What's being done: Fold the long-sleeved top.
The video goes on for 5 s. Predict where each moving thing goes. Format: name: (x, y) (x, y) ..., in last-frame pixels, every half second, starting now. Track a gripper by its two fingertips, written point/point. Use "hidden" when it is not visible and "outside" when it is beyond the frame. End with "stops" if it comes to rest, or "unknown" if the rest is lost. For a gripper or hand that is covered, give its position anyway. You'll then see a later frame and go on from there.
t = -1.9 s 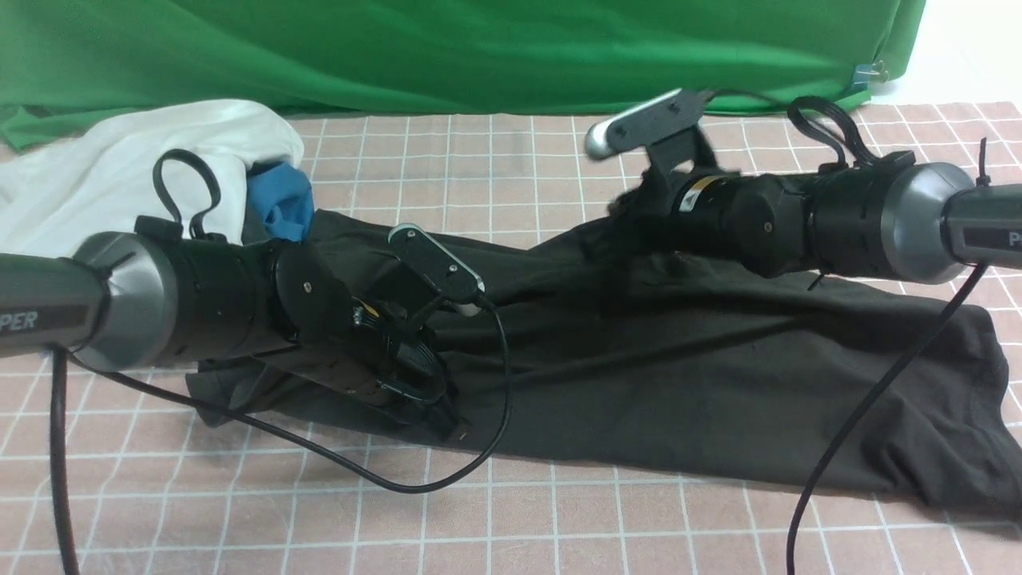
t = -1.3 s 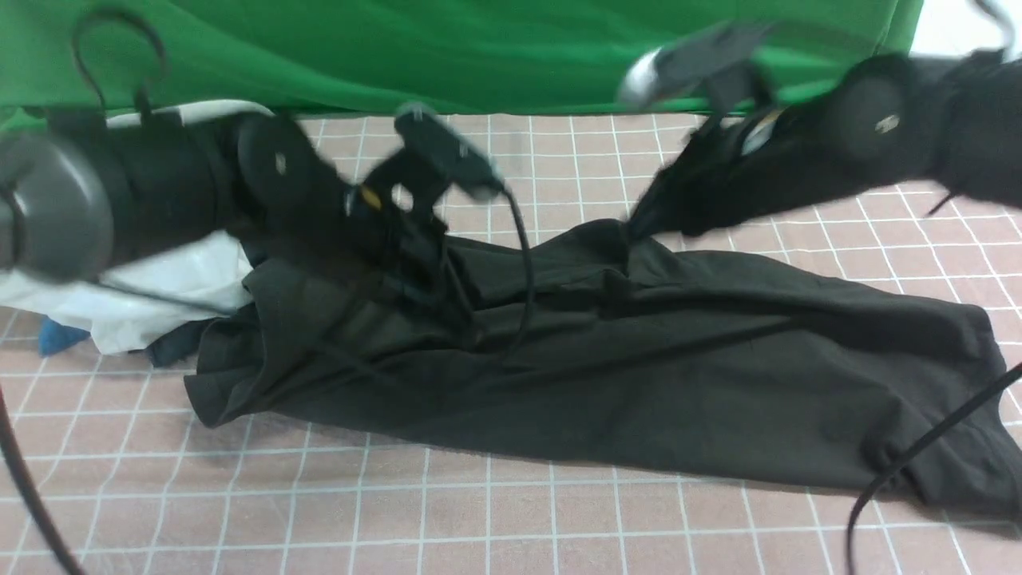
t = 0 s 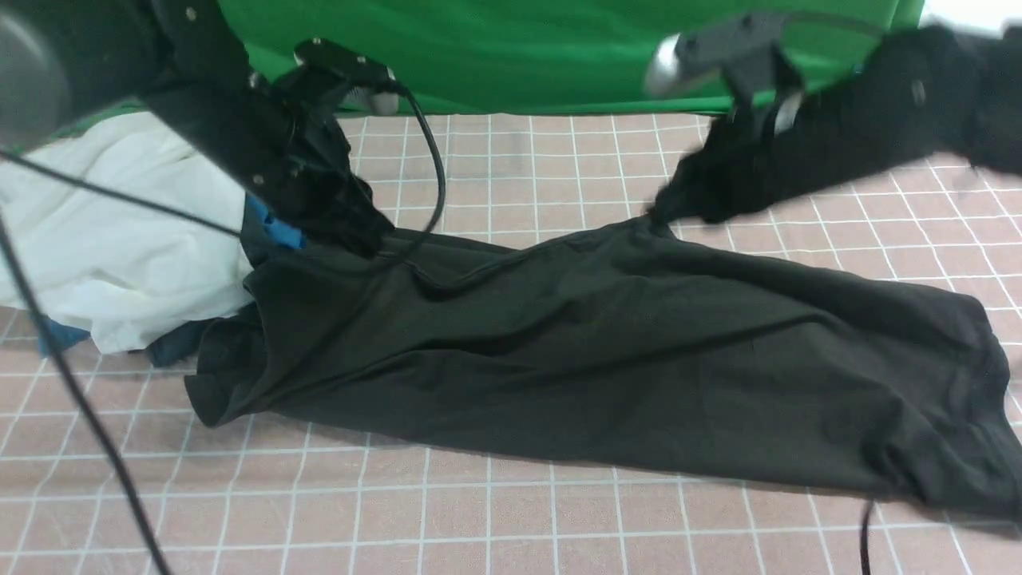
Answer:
black long-sleeved top: (623, 364) (623, 364) (616, 359) (606, 351) (605, 351) (605, 351) (605, 351) (605, 351) (605, 351) (604, 352) (625, 357)
robot's left gripper: (367, 245)/(369, 246) (362, 239)/(377, 273) (364, 247)/(365, 250) (361, 155)/(363, 159) (318, 83)/(349, 138) (398, 99)/(400, 100) (558, 370)/(559, 373) (541, 411)/(542, 414) (539, 407)/(540, 410) (537, 408)/(539, 410) (528, 411)/(529, 414)
robot's right gripper: (673, 204)/(677, 202) (660, 390)/(664, 387) (652, 413)/(655, 410) (648, 408)/(653, 404) (669, 419)/(676, 413) (926, 375)/(1003, 383) (925, 406)/(1014, 424) (932, 408)/(1020, 431) (881, 418)/(954, 424) (855, 414)/(930, 430) (900, 436)/(911, 436)

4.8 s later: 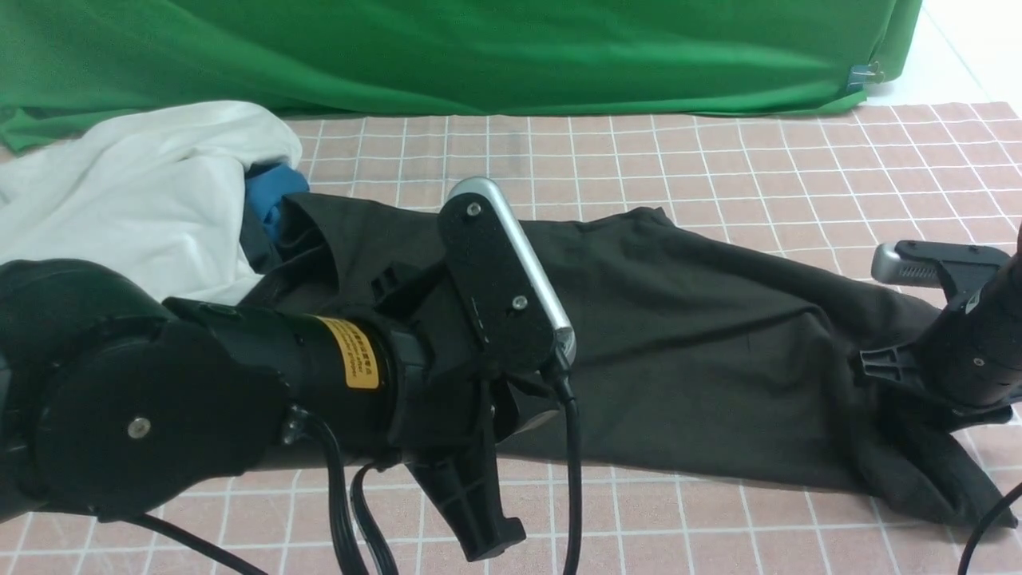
black long-sleeved top: (604, 353) (658, 364) (727, 375) (692, 358) (658, 341) (626, 329) (603, 336) (580, 343) (559, 350) (541, 357) (540, 358)
robot's left gripper: (537, 408)/(539, 410) (510, 392)/(511, 395) (494, 377)/(496, 380) (324, 281)/(326, 283) (312, 278)/(314, 280) (209, 261)/(212, 263) (195, 249)/(198, 251) (203, 245)/(206, 246) (217, 252)/(220, 254) (293, 288)/(295, 290) (347, 274)/(349, 275)
robot's right gripper: (879, 432)/(924, 436) outside outside outside (1011, 141)/outside (708, 81)/(718, 82) (491, 158)/(501, 158) (447, 224)/(457, 224) (418, 204)/(474, 212) (643, 192)/(663, 187) (686, 247)/(698, 243)

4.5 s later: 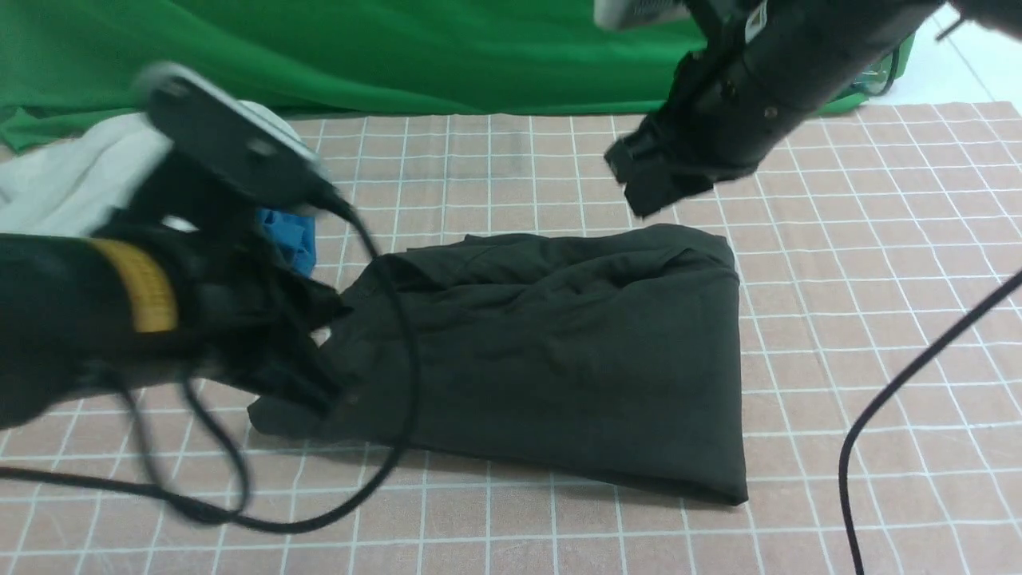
robot's left gripper: (308, 302)/(310, 303) (347, 274)/(349, 275) (385, 293)/(387, 294) (218, 253)/(221, 256) (138, 384)/(141, 386) (143, 395)/(146, 398) stops
robot's right gripper: (646, 204)/(665, 198) (687, 241)/(697, 238) (721, 268)/(724, 268) (875, 153)/(880, 152) outside (1006, 394)/(1018, 394) outside outside outside stops

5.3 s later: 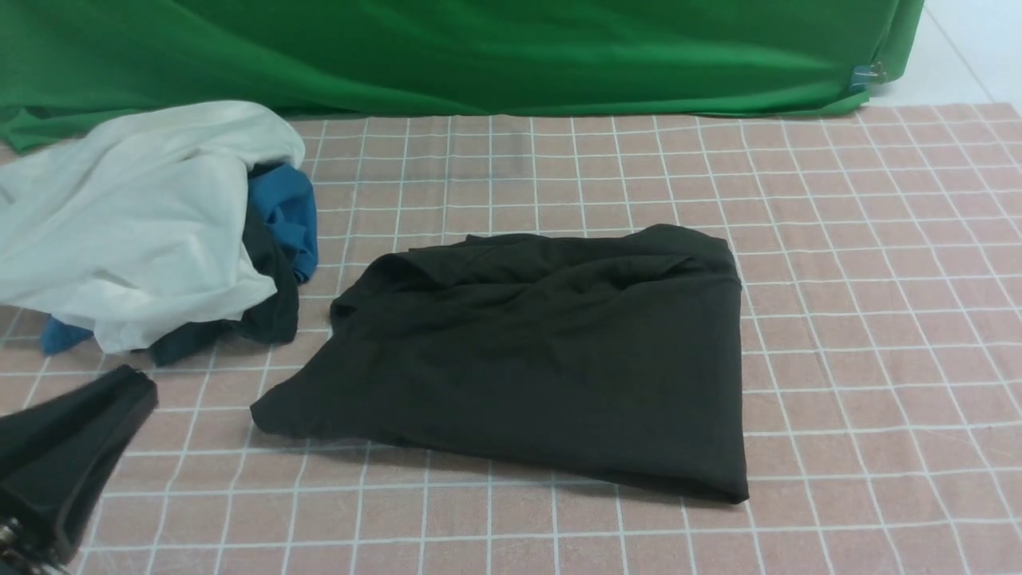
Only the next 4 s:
robot's left gripper: (139, 394)/(142, 396) (25, 459)/(28, 459) (49, 486)/(52, 486) stops

